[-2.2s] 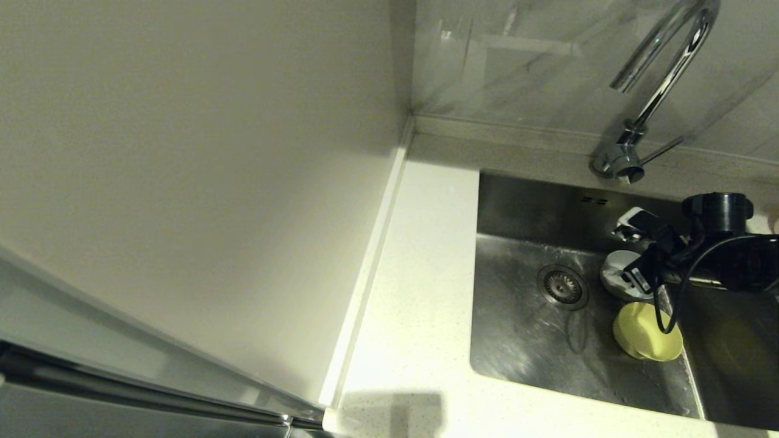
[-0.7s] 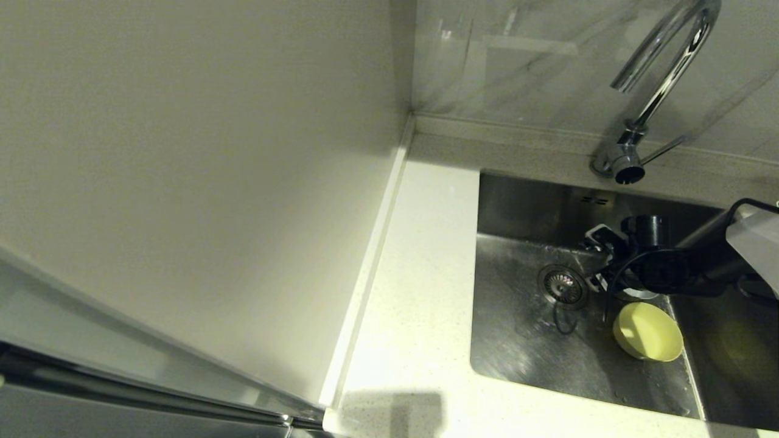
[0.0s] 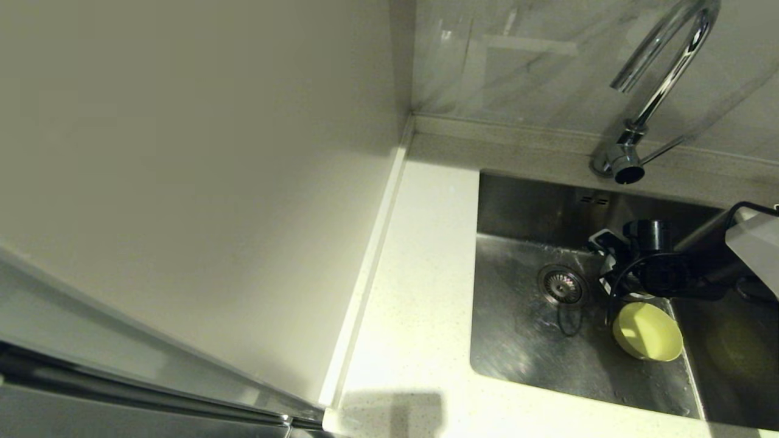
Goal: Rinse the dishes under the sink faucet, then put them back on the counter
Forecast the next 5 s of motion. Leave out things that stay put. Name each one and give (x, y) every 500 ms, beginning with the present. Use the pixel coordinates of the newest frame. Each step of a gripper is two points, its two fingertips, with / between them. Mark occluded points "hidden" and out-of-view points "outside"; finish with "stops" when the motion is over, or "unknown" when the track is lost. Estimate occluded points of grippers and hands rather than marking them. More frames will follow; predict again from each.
white bowl: (634, 275) (642, 277) (647, 279) (648, 280) (647, 280) (646, 279) (649, 279) (653, 272) (657, 276) (651, 306) (646, 336)
robot's right gripper: (604, 285)/(626, 274) (615, 279)/(616, 278) (620, 276)/(621, 275) (615, 275)/(633, 268) (609, 281)/(643, 268) (607, 284)/(647, 273) (610, 285)/(642, 276) (626, 279)/(627, 278) (634, 277)/(635, 276) (657, 296)/(659, 296) (628, 322)/(629, 322)

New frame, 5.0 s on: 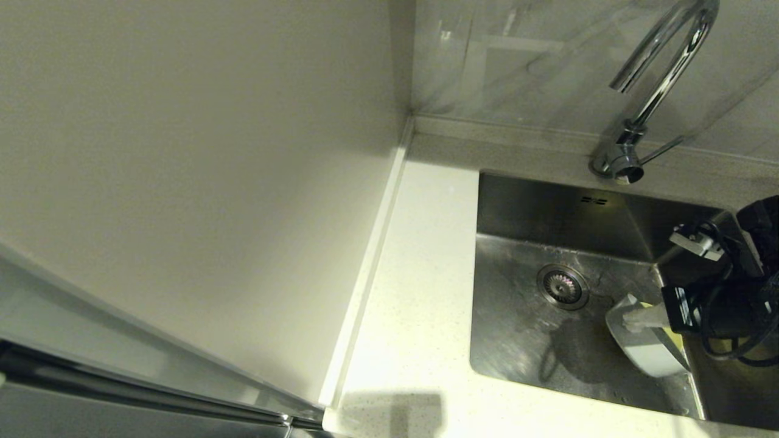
white bowl: (646, 336) (609, 247) (613, 221) (638, 194) (674, 210) hidden hidden hidden hidden hidden hidden
robot's right gripper: (628, 322)/(629, 322) (601, 204)/(602, 206) (613, 176)/(613, 178) (630, 154)/(630, 156) (675, 172)/(675, 174) outside outside outside outside outside outside

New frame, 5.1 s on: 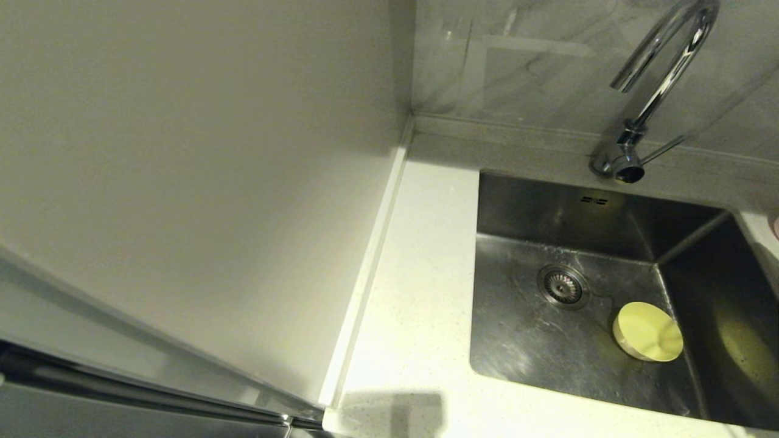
robot's right gripper: outside outside (663, 258)/(714, 234) (654, 310)/(706, 285) (629, 332)/(684, 316) (610, 328)/(672, 325) (590, 326)/(646, 329) (579, 319)/(632, 323) (595, 313)/(647, 319) (600, 318)/(652, 324) (612, 322)/(637, 325)

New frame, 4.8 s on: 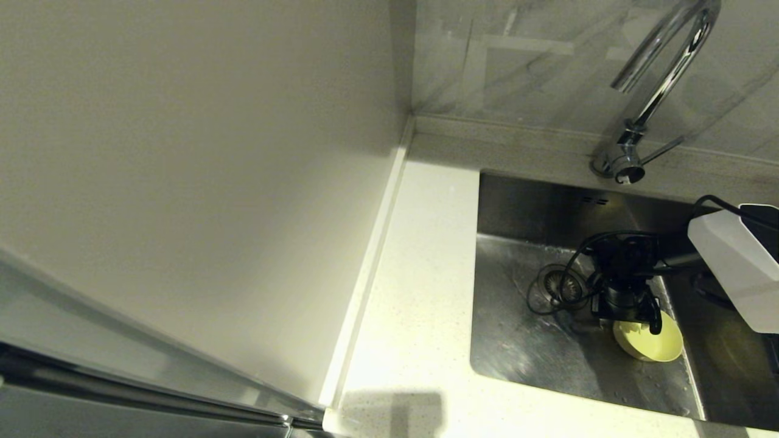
yellow bowl: (648, 332) (664, 324) (673, 316) (640, 306) (646, 237) (672, 170) (685, 158) (727, 100) hidden hidden (775, 140)
robot's right gripper: (608, 321)/(643, 325) (625, 321)/(626, 321) (639, 310)/(641, 310) (630, 306)/(632, 307) (605, 182)/(605, 184) (618, 142)/(618, 144) (654, 87)/(654, 90) outside outside outside outside

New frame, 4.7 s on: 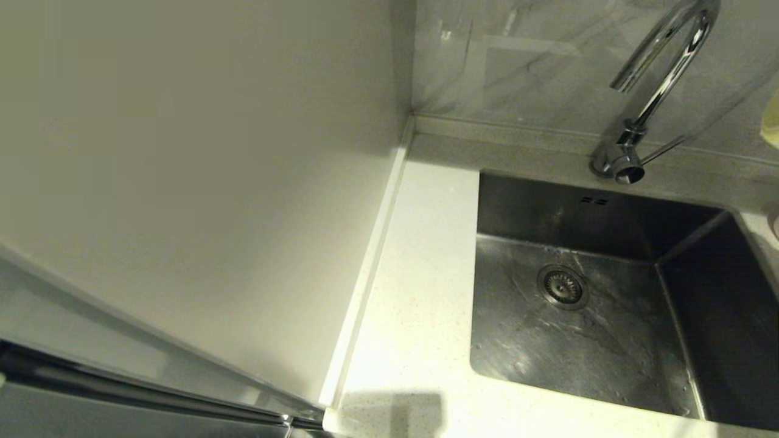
yellow bowl: (778, 119) (773, 158) (768, 119) (770, 96) (763, 124) hidden hidden hidden hidden hidden hidden
robot's right gripper: outside outside outside outside outside (765, 278)/(766, 280) outside outside outside outside outside

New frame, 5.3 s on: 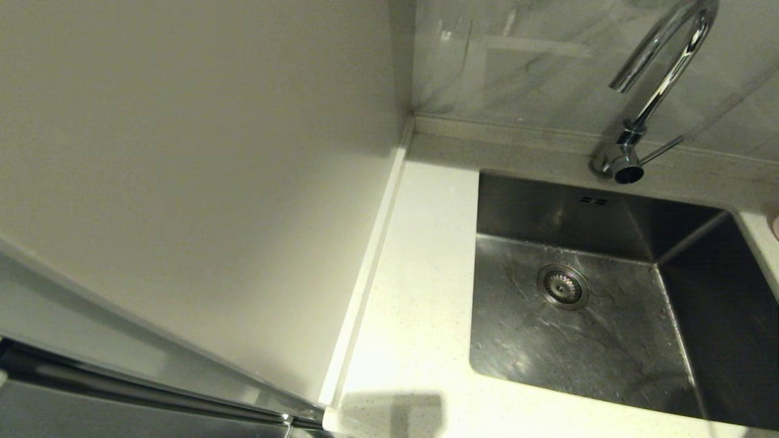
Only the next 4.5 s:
robot's right gripper: outside outside outside outside outside outside outside (764, 225)/(766, 224) outside outside

